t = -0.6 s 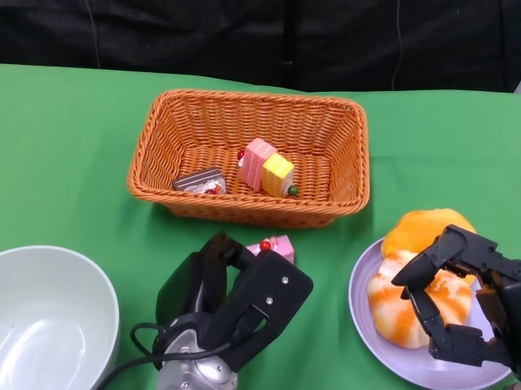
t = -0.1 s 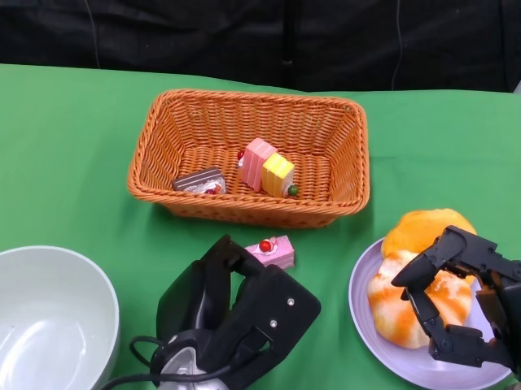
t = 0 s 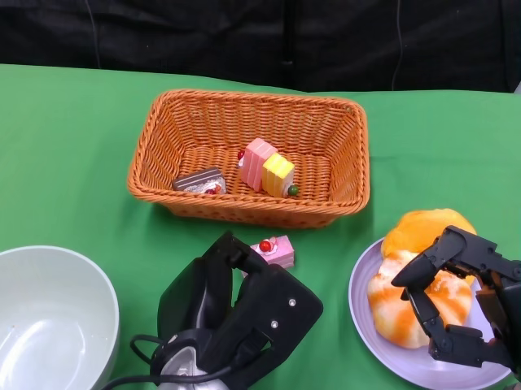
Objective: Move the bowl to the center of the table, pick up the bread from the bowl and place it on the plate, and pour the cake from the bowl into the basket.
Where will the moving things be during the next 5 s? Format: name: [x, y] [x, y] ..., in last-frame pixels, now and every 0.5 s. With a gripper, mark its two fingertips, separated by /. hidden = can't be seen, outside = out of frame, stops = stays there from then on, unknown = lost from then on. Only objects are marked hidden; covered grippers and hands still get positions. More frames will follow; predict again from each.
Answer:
pink cake slice with cherry: [266, 258] [266, 258] [266, 258] [266, 258] [266, 258] [267, 258] [270, 259] [279, 269] [288, 278] [299, 280] [306, 248]
left gripper: [264, 286]/[271, 275] [269, 290]/[263, 253] [271, 291]/[255, 235] [262, 282]/[246, 234] [261, 278]/[245, 240] [263, 273]/[251, 234] [266, 273]/[262, 244] [272, 282]/[273, 254] [279, 292]/[284, 264] [286, 294]/[297, 265] [291, 262]/[308, 229]
right gripper: [409, 284]/[392, 283] [409, 284]/[392, 283] [409, 285]/[391, 283] [409, 286]/[391, 284] [410, 287]/[392, 285] [410, 288]/[392, 286] [412, 288]/[393, 286] [414, 285]/[393, 283] [416, 281]/[394, 280] [419, 278]/[395, 276] [419, 276]/[396, 275]

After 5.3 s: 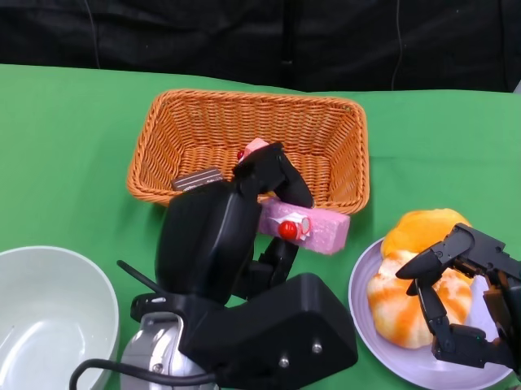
pink cake slice with cherry: [303, 226] [269, 159] [237, 138] [217, 155] [200, 181] hidden [200, 181] hidden [200, 181] stops
left gripper: [288, 239]/[306, 206] [251, 171]/[269, 135] [220, 150]/[235, 117] [208, 152]/[213, 102] [201, 160]/[195, 88] [213, 156]/[196, 78] [256, 163]/[229, 61] [284, 183]/[278, 109] [282, 240]/[304, 215] [237, 297]/[277, 304] [207, 340]/[237, 345]
right gripper: [419, 276]/[396, 275] [419, 277]/[396, 275] [419, 279]/[395, 277] [422, 278]/[392, 275] [427, 276]/[389, 272] [427, 275]/[389, 272] [426, 273]/[388, 270] [425, 273]/[388, 269] [421, 273]/[385, 271] [406, 288]/[377, 290] [395, 315]/[374, 328]

